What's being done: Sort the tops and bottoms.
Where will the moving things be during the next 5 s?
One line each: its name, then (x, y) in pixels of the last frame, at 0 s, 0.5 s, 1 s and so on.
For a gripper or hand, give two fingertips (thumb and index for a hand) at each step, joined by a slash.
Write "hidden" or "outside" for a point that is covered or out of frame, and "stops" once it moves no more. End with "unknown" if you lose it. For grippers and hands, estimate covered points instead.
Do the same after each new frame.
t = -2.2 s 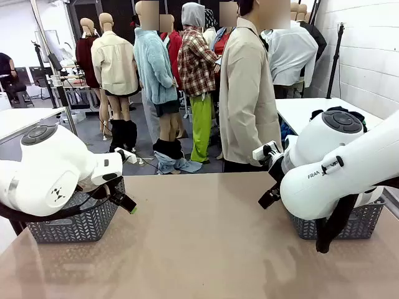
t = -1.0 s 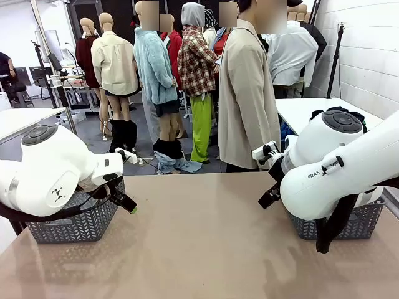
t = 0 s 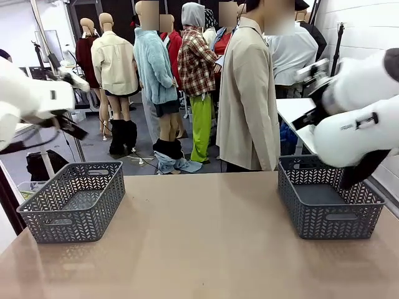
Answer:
white perforated plastic basket: hidden hidden (339, 132) (325, 124) (281, 125) (227, 137) (202, 158) (198, 171) (197, 174) (197, 179) (196, 164)
navy blue garment: hidden hidden (342, 120) (330, 113) (274, 113) (220, 122) (199, 142) (197, 163) (191, 191) (182, 227) (181, 234)
green garment: hidden hidden hidden hidden (295, 118) (235, 129) (208, 157) (210, 185) (217, 199) (221, 201) hidden
black garment: hidden hidden (324, 119) (312, 111) hidden hidden (224, 153) (224, 157) (224, 168) (222, 185) (219, 193)
hand on the left: outside outside (352, 134)/(349, 141) (339, 126)/(335, 133) (257, 122)/(255, 130) (196, 130)/(194, 140) (167, 144)/(165, 154) (158, 158)/(158, 168) (155, 158)/(153, 172) (158, 162)/(152, 178) (153, 149)/(152, 168)
hand on the right: outside outside (316, 109)/(322, 113) (306, 107)/(312, 111) (279, 101)/(284, 108) (250, 120)/(253, 130) (238, 144)/(240, 154) (239, 159)/(241, 169) (240, 157)/(243, 173) (240, 162)/(245, 177) (242, 153)/(242, 165)
robot's left gripper: (80, 135)/(56, 118) outside outside outside stops
robot's right gripper: (329, 112)/(301, 124) outside/(384, 114) outside stops

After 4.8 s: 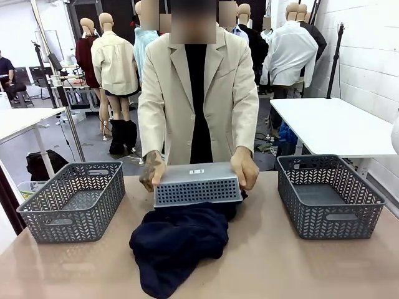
white perforated plastic basket: (197, 184) (194, 133) (190, 137) (187, 141) (184, 142) (186, 142) (239, 136) (292, 130) (324, 127) stops
black garment: (219, 197) (219, 188) stops
hand on the left: (156, 183)/(152, 190) (150, 100)/(154, 134) (154, 116)/(154, 137) (158, 133)/(153, 141) (155, 133)/(150, 141) (158, 130)/(152, 138) (229, 132)/(225, 139) (301, 134)/(297, 140) (311, 145)/(307, 151) (233, 165)/(228, 173) (177, 167)/(173, 175)
hand on the right: (243, 184)/(246, 189) (241, 107)/(235, 129) (230, 117)/(229, 133) (219, 128)/(223, 137) (217, 128)/(221, 136) (219, 129)/(223, 136) (260, 124)/(260, 130) (300, 119)/(298, 123) (312, 120)/(311, 120) (282, 133)/(286, 130) (252, 161)/(256, 165)

